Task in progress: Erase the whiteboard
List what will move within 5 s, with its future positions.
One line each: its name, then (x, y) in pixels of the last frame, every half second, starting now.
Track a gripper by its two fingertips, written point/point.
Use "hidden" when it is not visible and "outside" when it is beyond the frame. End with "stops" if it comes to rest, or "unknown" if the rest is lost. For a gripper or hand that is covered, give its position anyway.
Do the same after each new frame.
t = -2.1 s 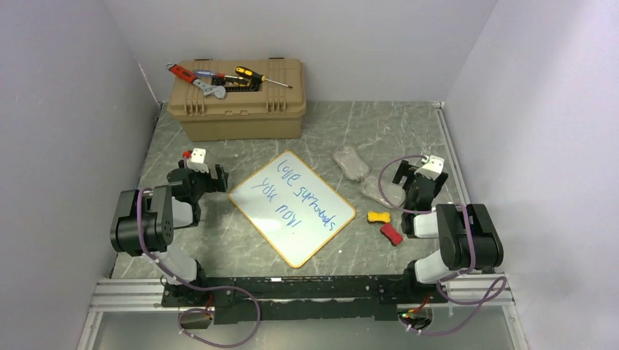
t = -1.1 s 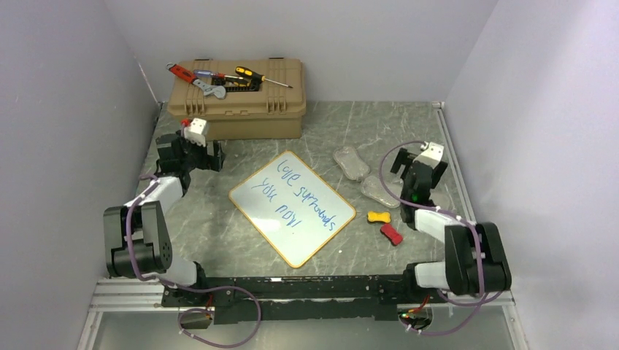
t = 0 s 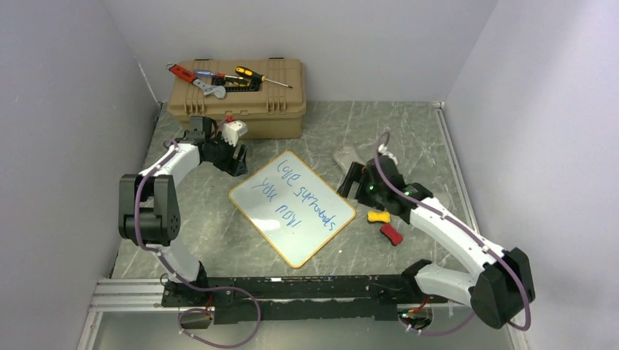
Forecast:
red bone-shaped eraser: (391, 234) (391, 234) (391, 234) (391, 234) (391, 234) (391, 234) (391, 234) (387, 234) (379, 233) (372, 230) (364, 227)
robot's left gripper: (233, 162)/(247, 171) (237, 162)/(251, 171) (246, 164)/(256, 171) (251, 175)/(254, 178) (245, 191)/(246, 193) (243, 167)/(250, 172) (241, 161)/(252, 170) stops
robot's right gripper: (340, 190)/(364, 199) (326, 225)/(352, 231) (324, 211)/(347, 221) (329, 197)/(352, 207) (327, 190)/(351, 197) (338, 185)/(365, 190) (379, 211)/(405, 223) (375, 223)/(400, 238) (367, 224)/(391, 237) (341, 207)/(366, 218) (353, 211)/(381, 219)

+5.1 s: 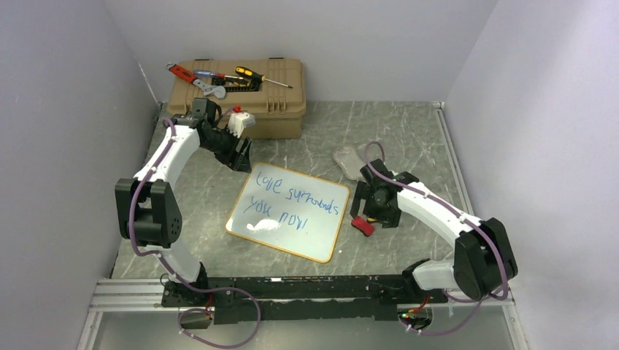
red bone-shaped eraser: (363, 226) (362, 226) (361, 227) (360, 227) (360, 227) (358, 227) (356, 227) (354, 228) (343, 211) (336, 212) (335, 211)
robot's left gripper: (239, 161)/(251, 170) (239, 161)/(251, 170) (237, 160)/(250, 169) (233, 168)/(245, 176) (231, 177)/(244, 184) (232, 178)/(245, 185) (232, 184)/(246, 192) (232, 182)/(247, 191) (233, 181)/(247, 189) (237, 188)/(245, 192) (243, 188)/(247, 190)
robot's right gripper: (356, 217)/(383, 225) (348, 219)/(375, 222) (341, 229)/(368, 230) (342, 221)/(369, 221) (346, 225)/(369, 224) (344, 223)/(363, 222) (343, 224)/(367, 223) (352, 226)/(357, 226) (345, 208)/(346, 208) (335, 210)/(338, 211) (335, 210)/(338, 210)

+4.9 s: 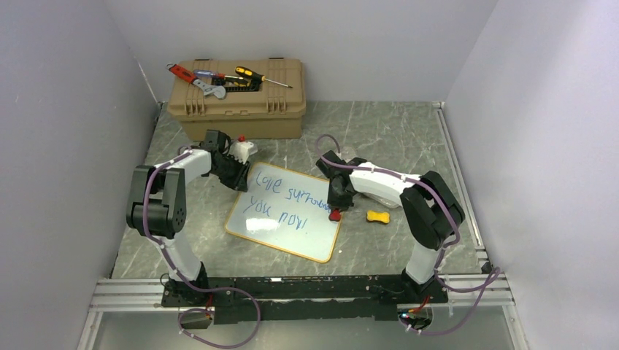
red bone-shaped eraser: (336, 212) (326, 207) (283, 194) (298, 198) (314, 203) (314, 203) (308, 202) (314, 206) (340, 222) (341, 223) (326, 219)
robot's right gripper: (336, 209)/(338, 210) (326, 206)/(329, 207) (283, 191)/(286, 192) (323, 203)/(326, 204) (320, 203)/(323, 203) (321, 203)/(324, 204) (324, 208)/(327, 209) (296, 198)/(299, 198) (340, 220)/(343, 220) (341, 222)/(344, 222) (328, 218)/(331, 218)

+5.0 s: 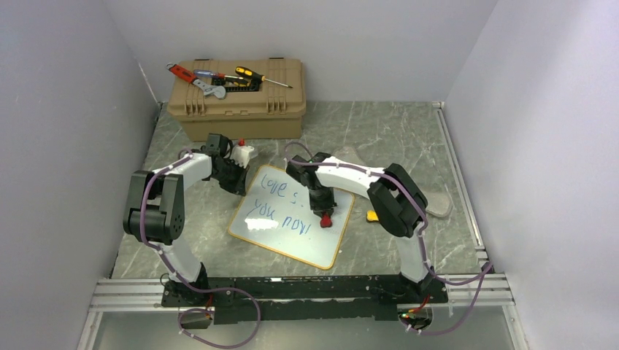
red bone-shaped eraser: (325, 219) (309, 206) (333, 210) (298, 202) (318, 214) (324, 220) (308, 209) (308, 212) (309, 217) (316, 223) (322, 228)
robot's right gripper: (325, 217)/(328, 216) (315, 204)/(318, 205) (337, 208)/(340, 208) (285, 197)/(288, 197) (332, 215)/(336, 215) (326, 219)/(329, 218) (305, 206)/(306, 206) (305, 207)/(305, 207) (304, 213)/(307, 214) (314, 226)/(323, 225) (316, 226)/(327, 224)

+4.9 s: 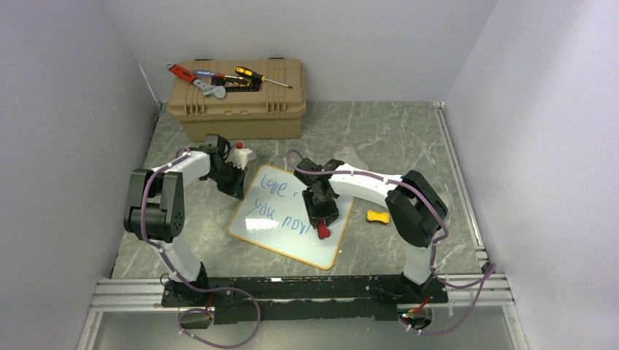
red bone-shaped eraser: (322, 228) (324, 229) (321, 231) (295, 226) (287, 223) (285, 221) (285, 218) (297, 220) (307, 222) (300, 214) (331, 216)
robot's right gripper: (315, 227)/(326, 224) (321, 225)/(326, 224) (320, 227)/(323, 227) (289, 222)/(292, 221) (311, 229)/(314, 228) (281, 216)/(284, 215) (309, 224)/(312, 224) (284, 212)/(287, 212) (316, 222)/(319, 222) (292, 209)/(295, 208) (329, 210)/(332, 210)

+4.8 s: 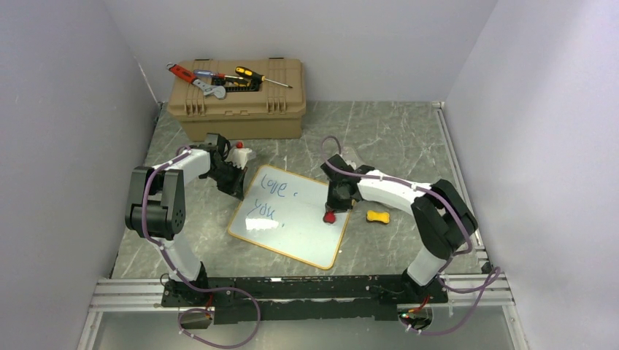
red bone-shaped eraser: (330, 216) (335, 216) (334, 214) (304, 200) (289, 194) (291, 198) (270, 190) (274, 184) (295, 206) (283, 225) (259, 219)
robot's right gripper: (332, 211)/(335, 211) (313, 202)/(315, 202) (343, 214)/(346, 214) (306, 197)/(309, 197) (295, 194)/(298, 194) (289, 193)/(292, 193) (286, 193)/(289, 193) (278, 181)/(281, 181) (301, 202)/(303, 202) (273, 221)/(276, 221) (279, 216)/(282, 215)

